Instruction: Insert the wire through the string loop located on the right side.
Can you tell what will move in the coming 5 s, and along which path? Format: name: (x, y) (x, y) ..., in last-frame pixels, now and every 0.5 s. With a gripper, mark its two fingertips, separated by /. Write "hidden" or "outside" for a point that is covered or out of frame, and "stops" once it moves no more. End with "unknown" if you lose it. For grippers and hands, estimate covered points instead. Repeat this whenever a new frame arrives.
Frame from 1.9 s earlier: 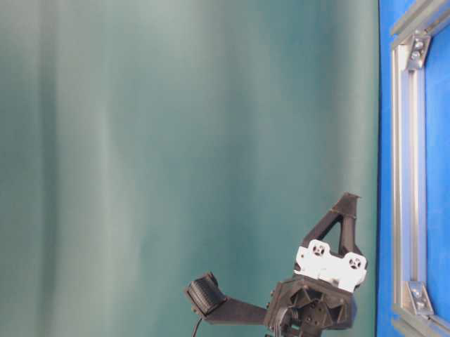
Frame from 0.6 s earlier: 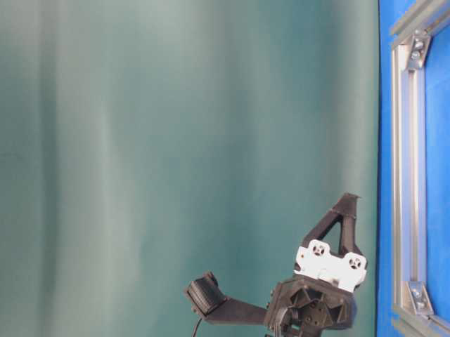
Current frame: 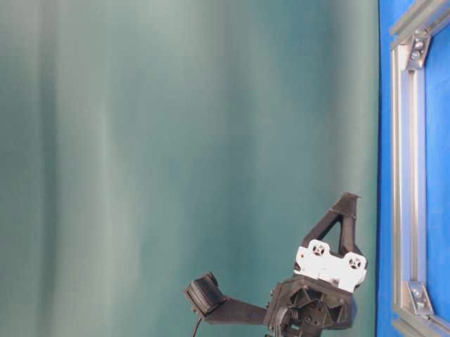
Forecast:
left gripper: (354, 194)/(351, 194) (363, 189)/(359, 189) outside (449, 184)/(447, 183) (411, 53)/(406, 53) outside outside outside outside outside outside

